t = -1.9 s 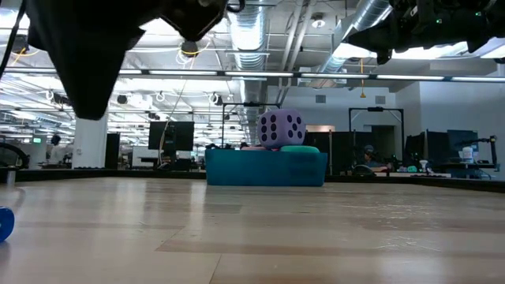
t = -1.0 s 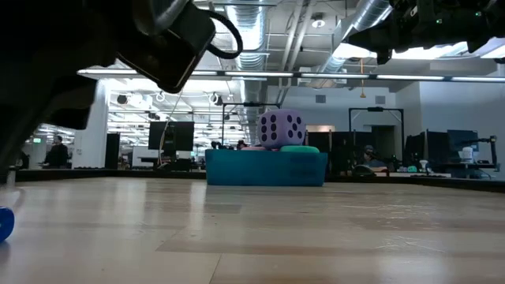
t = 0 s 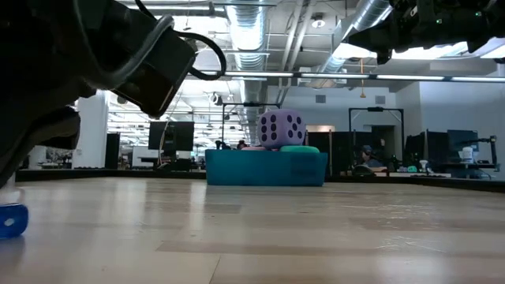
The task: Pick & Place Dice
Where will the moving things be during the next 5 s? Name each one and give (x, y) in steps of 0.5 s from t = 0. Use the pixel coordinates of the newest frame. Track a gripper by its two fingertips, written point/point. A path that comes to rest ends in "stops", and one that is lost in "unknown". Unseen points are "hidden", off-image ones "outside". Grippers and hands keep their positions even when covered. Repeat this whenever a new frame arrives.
small blue die: (10, 221) (46, 216) (82, 211) (128, 206) (198, 201) (224, 201) (191, 207) (162, 212) (162, 212) (164, 211) (177, 204)
robot's left gripper: outside (43, 232)/(43, 232) (74, 228)/(74, 228) (131, 219)/(131, 219) (189, 209)/(189, 209) (285, 179)/(285, 179) (236, 194)/(236, 194) (191, 134)/(191, 134) (153, 182)/(153, 182) (170, 203)/(170, 203) (152, 224)/(152, 224)

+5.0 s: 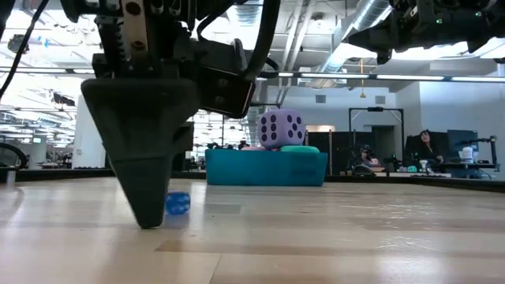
small blue die: (178, 204) (181, 204) (182, 202) (196, 194) (204, 189) stops
robot's left gripper: (156, 224)/(156, 224) (189, 224)/(189, 224) (189, 224)/(189, 224) (241, 116)/(241, 116) (217, 87)/(217, 87) (187, 155)/(187, 155) (178, 169)/(180, 168) (176, 169)/(183, 168) (179, 173)/(185, 171) (190, 187)/(195, 189) (204, 194)/(210, 194)

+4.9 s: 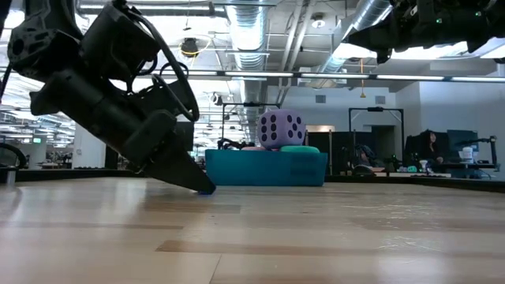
robot's left gripper: (205, 194)/(212, 195) (203, 195)/(208, 196) (204, 195)/(207, 196) (205, 195)/(206, 196) (212, 190)/(213, 189) (234, 127)/(236, 126) (230, 112)/(232, 110) (228, 116)/(232, 114) (226, 118)/(233, 114) (227, 117)/(233, 114) (236, 114)/(236, 113)

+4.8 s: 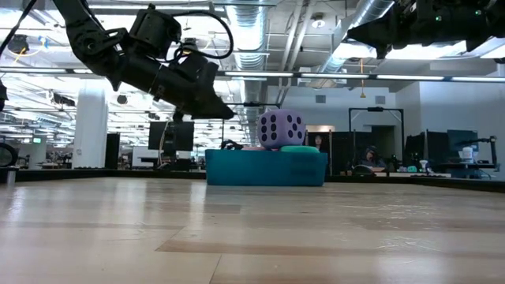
robot's left gripper: (232, 115)/(233, 115) (242, 105)/(242, 105) (218, 42)/(218, 42) (188, 23)/(188, 23) (163, 28)/(163, 28) (158, 42)/(157, 42) (155, 41)/(155, 40) (143, 23)/(143, 23) (125, 16)/(125, 16) (130, 35)/(130, 34) (132, 55)/(132, 55)

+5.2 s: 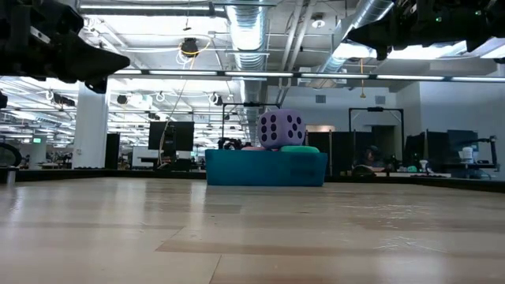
robot's right gripper: (348, 36)/(348, 36) (349, 34)/(349, 34) (372, 27)/(372, 27) (400, 21)/(400, 21) (407, 29)/(407, 29) (390, 60)/(390, 60) (387, 79)/(387, 79) stops

